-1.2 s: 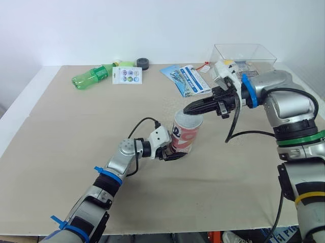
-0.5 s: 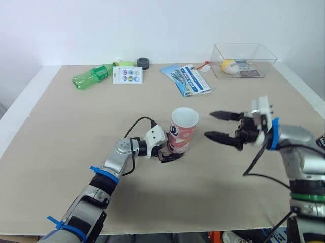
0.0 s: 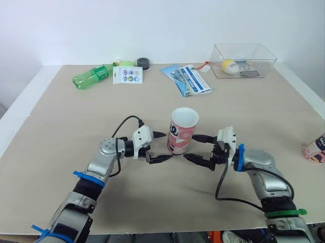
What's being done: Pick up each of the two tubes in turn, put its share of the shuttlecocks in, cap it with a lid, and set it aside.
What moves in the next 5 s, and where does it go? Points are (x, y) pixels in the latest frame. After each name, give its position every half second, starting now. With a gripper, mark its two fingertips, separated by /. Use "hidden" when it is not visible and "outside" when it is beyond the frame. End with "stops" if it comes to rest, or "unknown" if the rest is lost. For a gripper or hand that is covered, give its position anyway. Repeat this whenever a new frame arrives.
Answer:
pink shuttlecock tube with white lid: (182, 131) (179, 131) (175, 131) (170, 131) (167, 131) (167, 131) (181, 129) (220, 123) (258, 117) (269, 117) (270, 117)
left gripper: (167, 135)/(174, 155) (162, 137)/(170, 159) (157, 140)/(165, 162) (155, 142)/(163, 164) (154, 142)/(163, 164) (154, 141)/(162, 163) (154, 141)/(162, 162) (157, 139)/(165, 161) (160, 137)/(167, 160) stops
right gripper: (190, 137)/(183, 155) (183, 136)/(175, 154) (176, 136)/(168, 154) (170, 136)/(163, 154) (166, 136)/(161, 154) (166, 136)/(160, 154) (180, 134)/(173, 149) (218, 129)/(206, 138) (256, 124)/(239, 127) (264, 126)/(244, 128) (252, 134)/(231, 139)

